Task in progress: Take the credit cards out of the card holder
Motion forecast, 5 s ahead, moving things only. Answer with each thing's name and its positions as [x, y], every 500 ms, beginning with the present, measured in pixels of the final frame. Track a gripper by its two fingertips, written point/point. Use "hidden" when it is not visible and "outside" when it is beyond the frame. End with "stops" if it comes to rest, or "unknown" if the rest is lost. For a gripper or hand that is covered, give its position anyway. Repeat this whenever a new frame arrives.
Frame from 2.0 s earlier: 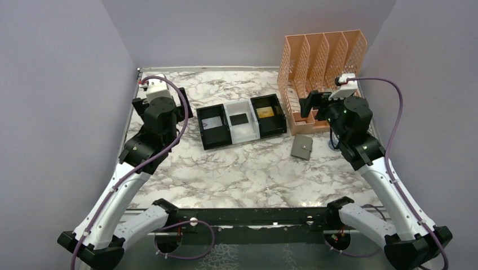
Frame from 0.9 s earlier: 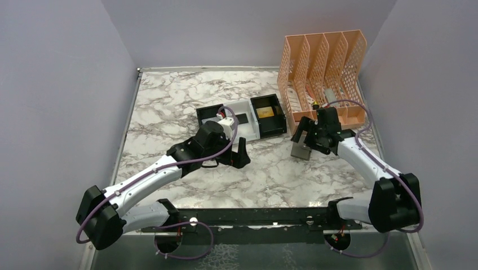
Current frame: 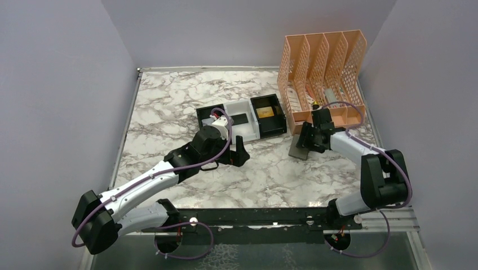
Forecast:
grey card holder: [300, 148] [275, 164] [264, 176] [264, 176] [264, 176] [262, 175] [258, 175] [255, 178] stops
robot's left gripper: [230, 151]/[249, 156] [228, 151]/[247, 155] [224, 158]/[243, 160] [225, 165]/[242, 163] [217, 162]/[234, 159] [222, 167]/[238, 164] [234, 173]/[249, 171] [245, 172]/[251, 171] [246, 172]/[249, 171] [245, 171]/[250, 171] [241, 171]/[252, 170]
robot's right gripper: [298, 146]/[309, 149] [276, 162]/[285, 162] [262, 163]/[273, 160] [262, 171]/[270, 168] [262, 173]/[269, 169] [263, 171]/[268, 169] [257, 172]/[261, 171] [255, 173]/[258, 172] [263, 171]/[264, 170] [270, 174]/[274, 174] [268, 172]/[269, 172]

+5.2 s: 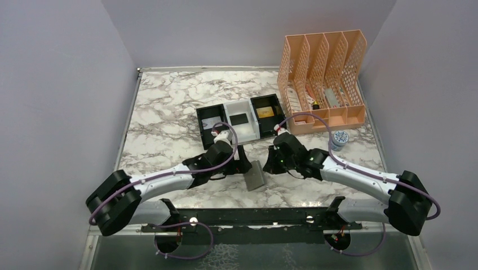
grey card holder: [254, 176] [245, 174] [244, 174] [249, 175] stops
robot's left gripper: [234, 166]/[251, 165] [214, 159]/[232, 155] [221, 165]/[239, 163] [240, 169]/[256, 169] [242, 170]/[257, 170] [240, 171]/[254, 171] [240, 171]/[254, 170] [240, 173]/[252, 173] [239, 170]/[254, 171] [246, 173]/[257, 174] [255, 175]/[263, 175]
robot's right gripper: [265, 168]/[266, 168] [249, 166]/[250, 166] [253, 165]/[254, 165] [271, 176]/[272, 176] stops

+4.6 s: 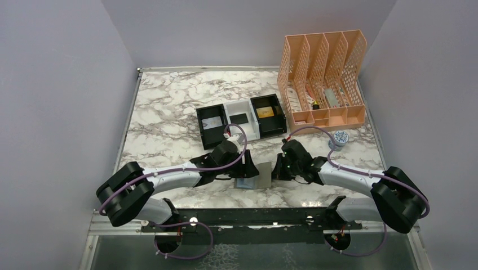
robot's left gripper: [248, 173]/[259, 173] [256, 175]/[263, 175] [265, 175]/[273, 176] [265, 184]/[270, 185] [260, 183]/[266, 185] [244, 174]/[252, 176] [244, 177]/[252, 179] [253, 178]/[261, 179] [253, 179]/[261, 180] [244, 175]/[254, 177] [246, 177]/[256, 178]
robot's right gripper: [271, 176]/[272, 177] [271, 172]/[278, 172] [275, 156]/[280, 157] [266, 166]/[267, 166] [265, 176]/[266, 176] [264, 175]/[267, 175] [263, 175]/[266, 175] stops

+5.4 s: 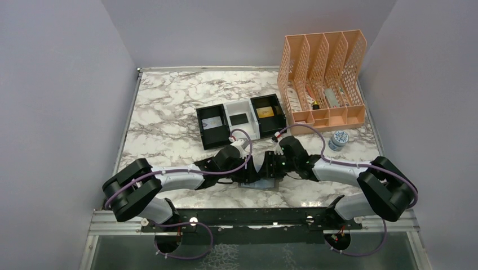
robot's left gripper: [251, 177]/[260, 178] [249, 180]/[257, 181] [243, 176]/[253, 177] [247, 178]/[255, 178] [249, 179]/[253, 179] [253, 176]/[258, 176] [260, 174]/[265, 175] [264, 176]/[272, 178] [255, 174]/[264, 175] [237, 164]/[254, 163] [251, 167]/[264, 168]
robot's right gripper: [256, 176]/[263, 177] [255, 175]/[260, 175] [257, 175]/[260, 175] [257, 175]/[260, 175] [256, 175]/[260, 175] [256, 175]/[263, 176] [270, 164]/[279, 166] [279, 156]/[289, 159] [265, 167]/[272, 167] [261, 173]/[267, 173] [264, 176]/[269, 176]

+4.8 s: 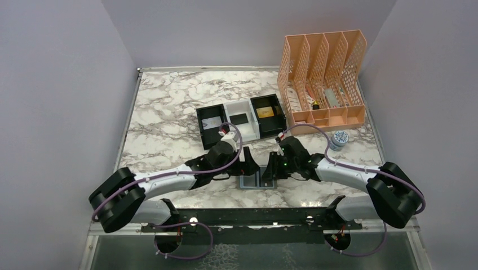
robot's left gripper: [244, 167]/[259, 167] [259, 170]/[269, 171] [259, 174]/[269, 175] [258, 174]/[268, 175] [260, 175]/[266, 175] [259, 176]/[265, 175] [259, 177]/[261, 177] stops

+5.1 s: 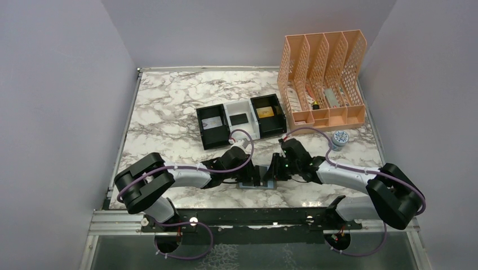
black credit card: [260, 176] [258, 175] [252, 173] [244, 168] [234, 157] [235, 152] [242, 154] [243, 156] [242, 155] [242, 154] [245, 136]
robot's left gripper: [258, 177]/[260, 177] [259, 176]/[259, 176] [253, 173]/[253, 173] [243, 168]/[243, 168] [225, 155]/[225, 155] [235, 155]/[235, 155] [240, 156]/[240, 156] [241, 157]/[241, 157] [240, 156]/[240, 156] [240, 156]/[241, 157] [224, 153]/[236, 152]
robot's right gripper: [264, 178]/[268, 178] [265, 176]/[268, 177] [265, 171]/[271, 171] [254, 173]/[257, 173] [252, 163]/[259, 161] [265, 145]/[271, 143] [258, 156]/[259, 153] [248, 156]/[248, 155] [244, 156]/[243, 156] [243, 155]/[243, 155] [248, 132]/[248, 132]

